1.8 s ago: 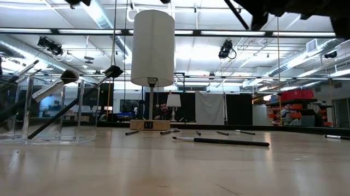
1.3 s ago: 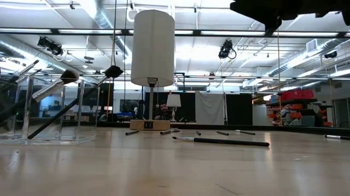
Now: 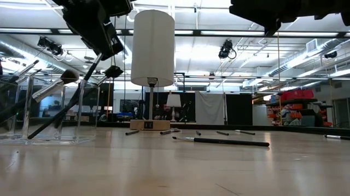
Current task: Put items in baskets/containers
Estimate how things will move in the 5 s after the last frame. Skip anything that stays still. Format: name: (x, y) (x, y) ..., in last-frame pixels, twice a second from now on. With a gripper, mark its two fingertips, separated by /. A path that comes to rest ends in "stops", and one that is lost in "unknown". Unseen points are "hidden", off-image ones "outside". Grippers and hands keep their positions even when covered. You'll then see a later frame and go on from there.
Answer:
black makeup brush with small tip: (81, 87) (84, 94) stops
robot's left gripper: (111, 55)/(109, 52) (117, 60)/(113, 55) (144, 25)/(141, 20) (162, 54)/(162, 52) (164, 53)/(164, 50) (164, 52)/(164, 48) (164, 51)/(164, 48) (164, 51)/(164, 48) (164, 51)/(164, 48) (163, 54)/(163, 51) (162, 53)/(162, 50)
robot's right gripper: (231, 3)/(230, 10) (231, 3)/(230, 10) (227, 48)/(228, 54) (297, 129)/(303, 130) (318, 128)/(329, 128) (321, 135)/(333, 132) (325, 137)/(338, 134) (328, 130)/(335, 127) (332, 138)/(341, 133) (338, 144)/(349, 139) (335, 142)/(343, 141)

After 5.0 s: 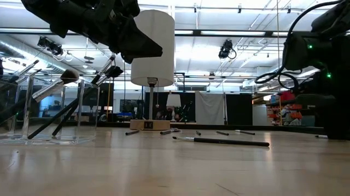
thin black makeup brush: (339, 138) (337, 137) (335, 137) (292, 95) (250, 52) (226, 32) (215, 29) (206, 28) hidden (70, 28) (47, 58)
robot's left gripper: (162, 53)/(162, 50) (162, 53)/(162, 50) (162, 53)/(162, 50) (162, 53)/(162, 50) (180, 47)/(179, 43) (208, 29)/(209, 16) (212, 21)/(213, 13) (212, 10)/(212, 9) outside (85, 28)/(84, 26) (48, 68)/(47, 66)
robot's right gripper: (335, 142)/(343, 141) (337, 144)/(338, 144) (326, 140)/(327, 140) (274, 117)/(274, 117) (230, 43)/(230, 43) (210, 7)/(210, 8) outside outside/(202, 0) outside/(217, 6) (214, 8)/(216, 15) (213, 8)/(216, 15)

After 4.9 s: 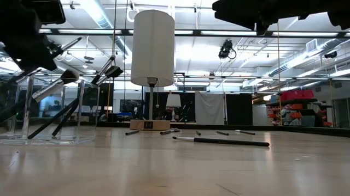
thin black makeup brush: (48, 58) (44, 59) (46, 64) (41, 79) (26, 76) (8, 82) stops
black makeup brush with silver ferrule: (221, 141) (221, 141) (221, 141) (221, 141) (221, 141) (221, 141) (221, 141) (221, 141) (221, 141) (219, 140) (232, 141)
robot's left gripper: (55, 68)/(54, 66) (44, 70)/(42, 68) (51, 72)/(50, 71) (46, 85)/(44, 83) (41, 74)/(34, 65) (96, 22)/(93, 16) (120, 38)/(121, 34) (140, 29)/(141, 22) (158, 40)/(159, 33) (161, 39)/(162, 32) (161, 39)/(162, 31)
robot's right gripper: (214, 8)/(216, 15) (212, 10)/(215, 17) (212, 10)/(215, 17) (212, 10)/(215, 17) (212, 10)/(215, 17) (212, 20)/(215, 26) (221, 65)/(220, 75) (215, 98)/(215, 104) (214, 148)/(215, 144) (228, 158)/(228, 158) (240, 153)/(240, 153)

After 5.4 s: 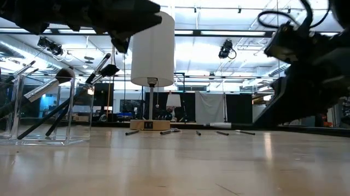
black makeup brush with silver ferrule: (252, 127) hidden hidden hidden hidden hidden (85, 27) (78, 40) (77, 59) (79, 80) (78, 92)
robot's left gripper: (162, 19)/(160, 9) (161, 12)/(157, 2) outside outside outside outside (98, 14)/(98, 12) (95, 22)/(94, 20) (97, 50)/(96, 49) (102, 59)/(101, 58) (104, 61)/(103, 58)
robot's right gripper: (253, 125)/(253, 125) (236, 72)/(236, 72) outside outside outside outside outside stops

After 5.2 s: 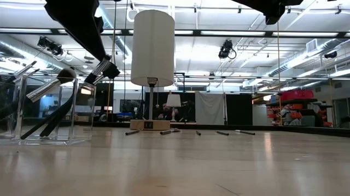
makeup brush with fluffy brown bristles: (171, 132) (171, 132) (171, 132) (171, 132) (170, 132) (170, 132) (167, 132) (164, 132) stops
robot's left gripper: (106, 61)/(104, 57) (108, 34)/(105, 26) (127, 31)/(128, 28) (154, 78)/(160, 78) (165, 105)/(176, 106) (168, 131)/(178, 132) (167, 139)/(168, 139) (174, 117)/(174, 117) (175, 105)/(176, 105) (163, 120)/(168, 120) (170, 134)/(173, 135)
robot's right gripper: outside outside (209, 16)/(211, 26) (221, 12)/(223, 20) (226, 8)/(228, 17) (226, 7)/(228, 17) (227, 7)/(229, 16) (253, 9)/(249, 24) (244, 46)/(243, 56) (239, 46)/(239, 56) (230, 49)/(231, 57)

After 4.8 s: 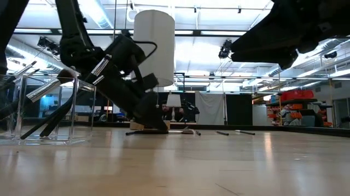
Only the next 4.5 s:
slim black makeup brush: (133, 132) (133, 132) (129, 132) (125, 132) (125, 132) (125, 132) (126, 132) (126, 132) (126, 132) (121, 131)
robot's left gripper: (164, 128)/(167, 129) (166, 142)/(166, 142) (166, 134)/(167, 134) (172, 122)/(172, 122) (166, 129)/(167, 130) (163, 144)/(163, 144) (167, 139)/(167, 139) (174, 129)/(174, 129) (177, 125)/(177, 124) (167, 137)/(165, 138)
robot's right gripper: (231, 49)/(232, 58) (230, 47)/(230, 56) (242, 29)/(239, 41) (243, 33)/(240, 44) (237, 36)/(235, 47) stops

